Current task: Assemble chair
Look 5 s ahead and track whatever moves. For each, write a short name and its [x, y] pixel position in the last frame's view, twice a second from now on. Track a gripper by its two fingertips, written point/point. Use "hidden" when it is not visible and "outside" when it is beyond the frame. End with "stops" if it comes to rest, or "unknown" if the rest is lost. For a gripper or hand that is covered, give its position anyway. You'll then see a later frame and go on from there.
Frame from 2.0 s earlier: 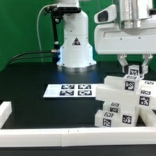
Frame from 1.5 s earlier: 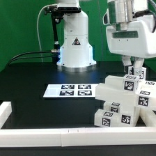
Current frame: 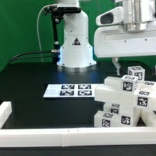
gripper: [125, 75]/[152, 74] [130, 74]/[146, 74] [134, 74]/[141, 76] [137, 74]/[142, 76] [128, 74]/[149, 75] [122, 77]/[149, 76] [130, 76]/[141, 77] [131, 76]/[139, 77] [132, 76]/[139, 78] [127, 77]/[150, 78] [123, 77]/[151, 77]

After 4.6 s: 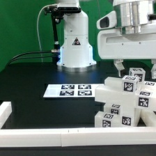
white tagged chair nut: [137, 75] [136, 75] [135, 75] [134, 76] [133, 76] [133, 76] [133, 76] [133, 76] [132, 76] [136, 77] [138, 77]
white chair assembly: [128, 101] [128, 101] [128, 101] [127, 102] [126, 102] stops
gripper: [126, 77]/[150, 78] [123, 77]/[151, 77] [132, 76]/[143, 77] [135, 76]/[140, 78] [130, 77]/[134, 79] [126, 76]/[149, 78] [121, 77]/[148, 77] [128, 77]/[141, 78] [130, 77]/[139, 79] [135, 77]/[140, 79] [139, 77]/[139, 79]

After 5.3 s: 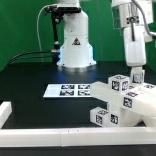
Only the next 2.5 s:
white chair assembly: [126, 101] [126, 101] [126, 101] [125, 101] [124, 100] [123, 99]
gripper: [139, 77]/[139, 79] [132, 76]/[149, 80] [127, 77]/[153, 79] [134, 78]/[145, 79] [135, 78]/[140, 80] [134, 78]/[141, 80]

